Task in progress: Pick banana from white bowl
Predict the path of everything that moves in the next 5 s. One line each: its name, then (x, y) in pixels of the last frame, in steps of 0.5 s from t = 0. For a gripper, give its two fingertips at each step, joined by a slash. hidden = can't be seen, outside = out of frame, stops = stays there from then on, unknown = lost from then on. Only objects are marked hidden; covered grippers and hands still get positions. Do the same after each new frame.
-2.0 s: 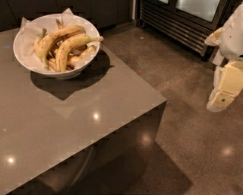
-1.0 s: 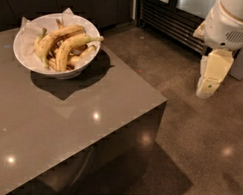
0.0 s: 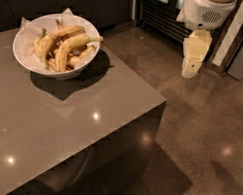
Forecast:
robot gripper: (188, 76)/(189, 55) (174, 62)/(174, 43) (164, 54)/(164, 35) (155, 48)/(155, 29) (143, 42)/(142, 24) (131, 38)/(129, 21) (122, 35)/(120, 19) (113, 36)/(111, 21) (104, 38)/(102, 23) (95, 40)/(93, 25) (87, 41)/(84, 27)

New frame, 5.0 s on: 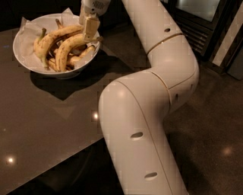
spotted yellow banana: (73, 46) (73, 46) (73, 46) (73, 46) (73, 46) (74, 45) (76, 41) (74, 41) (73, 41) (70, 43) (73, 43)
robot gripper: (87, 41)/(84, 27) (84, 43)/(82, 30) (84, 47)/(81, 34) (84, 50)/(82, 37) (85, 46)/(84, 39) (85, 44)/(84, 37) (87, 39)/(86, 33) (86, 39)/(85, 33) (85, 40)/(84, 33) (83, 43)/(82, 36) (87, 43)/(86, 36)

